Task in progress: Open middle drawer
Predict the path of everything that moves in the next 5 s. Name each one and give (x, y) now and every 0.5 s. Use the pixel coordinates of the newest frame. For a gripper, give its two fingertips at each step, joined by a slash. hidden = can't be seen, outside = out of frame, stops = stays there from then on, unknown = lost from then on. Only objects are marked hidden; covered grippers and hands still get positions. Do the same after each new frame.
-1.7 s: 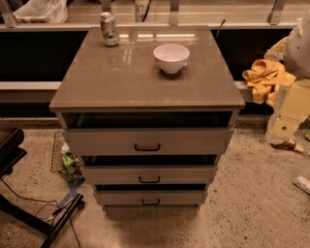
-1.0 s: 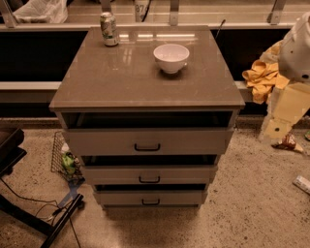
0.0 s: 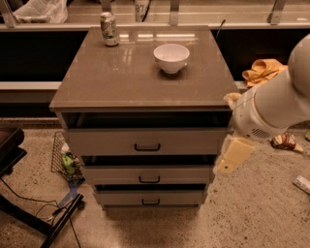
robot gripper: (225, 98)/(218, 172) (215, 115)/(207, 186) (204, 133)/(195, 200) (197, 144)/(187, 208) (194, 146)/(185, 210) (188, 154)/(181, 215) (187, 158)/(182, 214) (192, 158)/(186, 209) (192, 158)/(185, 206) (187, 157)/(179, 203) (183, 156)/(174, 200)

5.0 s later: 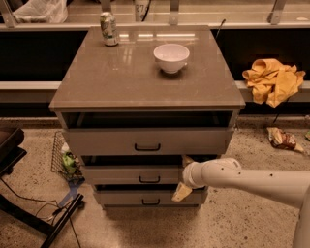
gray drawer with black handle: (149, 171) (149, 171) (149, 172) (149, 174) (149, 176) (149, 176) (149, 177) (149, 177) stops
robot gripper: (183, 156)/(174, 200) (180, 160)/(173, 191) (179, 162)/(174, 182) (177, 167)/(174, 181) (176, 171)/(175, 182) (177, 173)/(175, 184) (177, 174)/(175, 186) (177, 175)/(175, 187) (178, 178)/(176, 190) stops

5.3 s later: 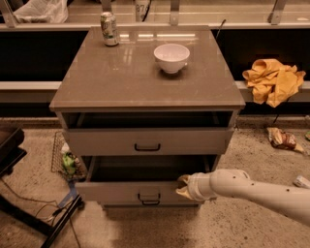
robot gripper: (178, 179)/(176, 191) (178, 180)/(176, 192) (178, 180)/(176, 192) (178, 180)/(175, 197) (180, 174)/(174, 200) (183, 166)/(173, 203) (183, 164)/(172, 204) (183, 170)/(178, 197) (183, 177)/(183, 190) (183, 170)/(184, 197) (186, 161)/(189, 205)

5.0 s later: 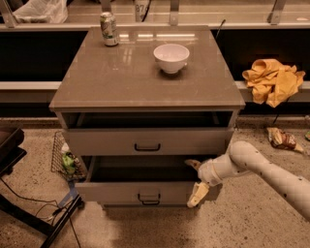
robot gripper: (186, 161)/(189, 205) (185, 161)/(189, 206) (179, 168)/(186, 214) (174, 180)/(178, 207) (173, 184)/(174, 193) (173, 191)/(174, 199) (172, 193)/(173, 201) (170, 192)/(172, 203) (171, 183)/(178, 214) (172, 177)/(180, 220) (171, 186)/(175, 213)

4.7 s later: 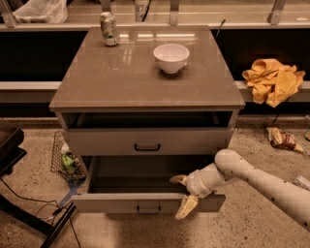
gray drawer with black handle: (148, 186) (148, 186) (148, 189) (148, 192) stops
robot gripper: (170, 180)/(177, 217) (172, 189)/(174, 211) (174, 199)/(176, 211) (178, 209)/(179, 215) (177, 211)/(178, 215) (175, 205)/(176, 209) (173, 201)/(174, 205) (173, 196)/(174, 200) (171, 192)/(172, 196) (169, 194)/(170, 197) (168, 197)/(169, 201)

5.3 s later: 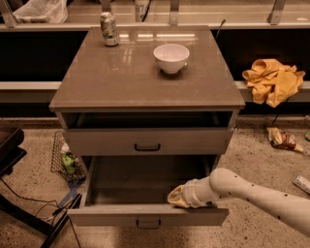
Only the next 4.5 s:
gray drawer with black handle: (148, 192) (148, 195) (148, 199) (148, 199) (148, 199) (148, 200) (148, 202) (147, 204) (147, 207) (148, 208)
robot gripper: (168, 198)/(169, 201) (173, 203)/(175, 207) (177, 210)/(178, 214) (172, 204)/(173, 207) (170, 207)/(171, 210) (171, 214)/(172, 217) (173, 219)/(174, 222) (177, 223)/(178, 226) stops

